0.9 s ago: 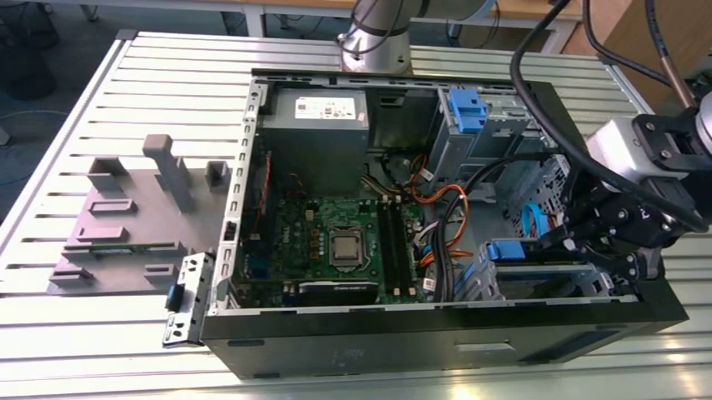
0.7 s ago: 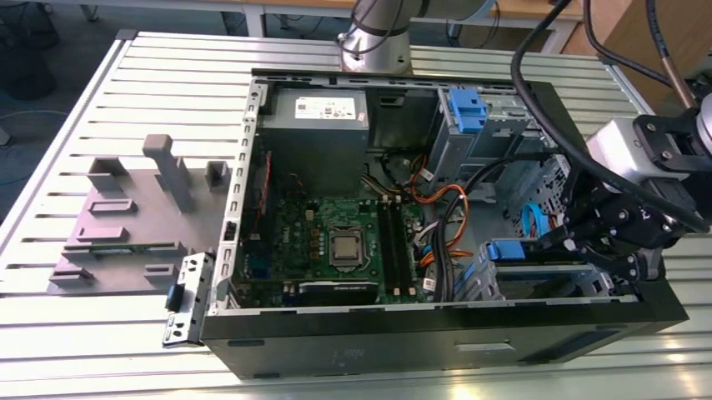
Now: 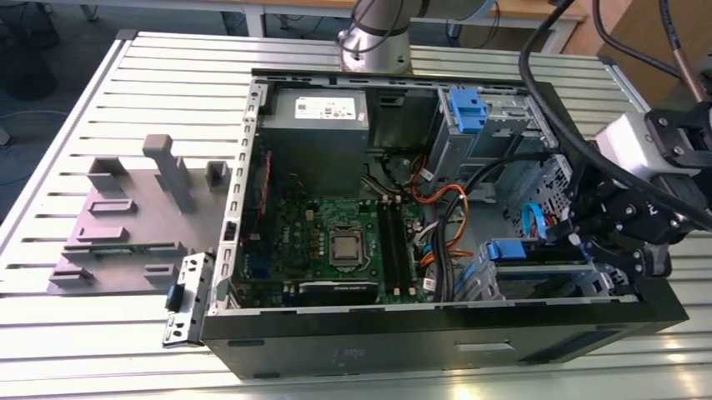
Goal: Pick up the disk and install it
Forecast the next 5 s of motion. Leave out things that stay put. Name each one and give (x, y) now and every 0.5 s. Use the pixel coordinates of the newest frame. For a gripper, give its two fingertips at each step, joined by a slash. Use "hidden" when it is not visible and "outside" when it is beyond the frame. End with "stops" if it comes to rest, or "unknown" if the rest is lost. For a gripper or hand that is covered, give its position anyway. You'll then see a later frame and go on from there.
gripper: (569, 235)/(569, 235) (575, 227)/(575, 227) (581, 220)/(581, 221) (588, 211)/(588, 212) (591, 207)/(592, 207) (592, 206)/(592, 207) (592, 206)/(592, 207) (591, 205)/(591, 206) (588, 203)/(589, 203) (588, 205)/(588, 206) (584, 200)/(584, 200)

